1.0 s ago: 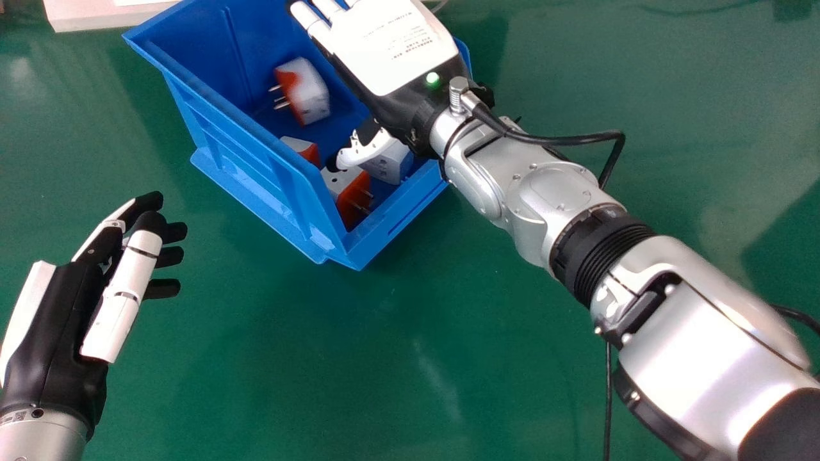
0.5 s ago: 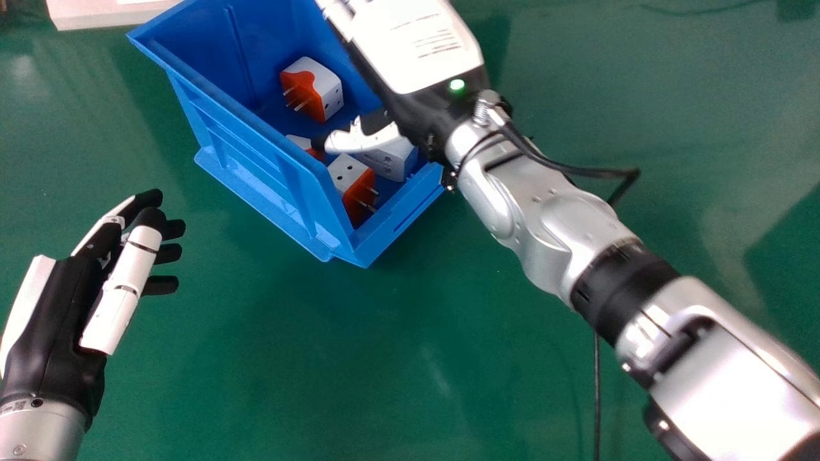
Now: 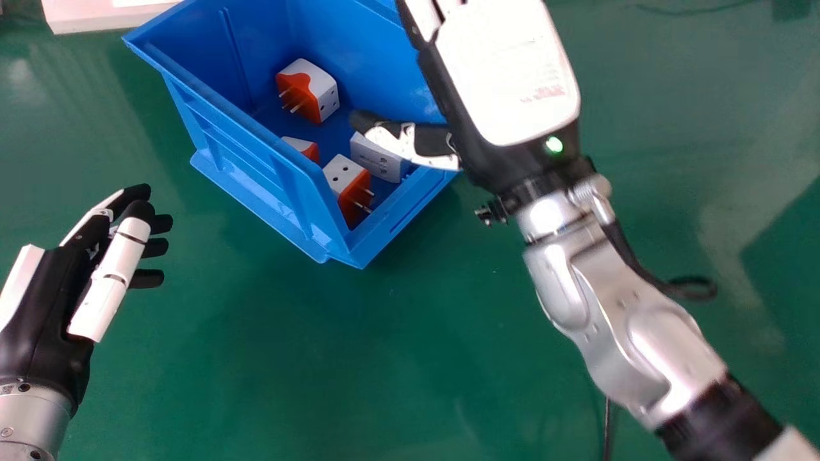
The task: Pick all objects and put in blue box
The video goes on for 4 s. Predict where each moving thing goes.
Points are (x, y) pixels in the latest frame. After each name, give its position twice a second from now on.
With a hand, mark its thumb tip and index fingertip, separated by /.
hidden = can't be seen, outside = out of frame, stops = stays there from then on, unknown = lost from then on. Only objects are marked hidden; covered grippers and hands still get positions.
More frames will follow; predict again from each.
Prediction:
left robot hand: (141, 206)/(145, 190) (125, 201)/(136, 184) (109, 195)/(127, 178) (102, 197)/(120, 174) (90, 205)/(104, 182) (85, 216)/(99, 193) (85, 218)/(105, 193) (96, 218)/(114, 194) (105, 218)/(120, 195)
right robot hand: (355, 120)/(397, 0) (454, 168)/(512, 75) (553, 215)/(627, 150) (630, 234)/(677, 189) (643, 256)/(669, 209) (650, 270)/(674, 225) (660, 268)/(684, 222) (659, 264)/(683, 217) (659, 261)/(683, 214)

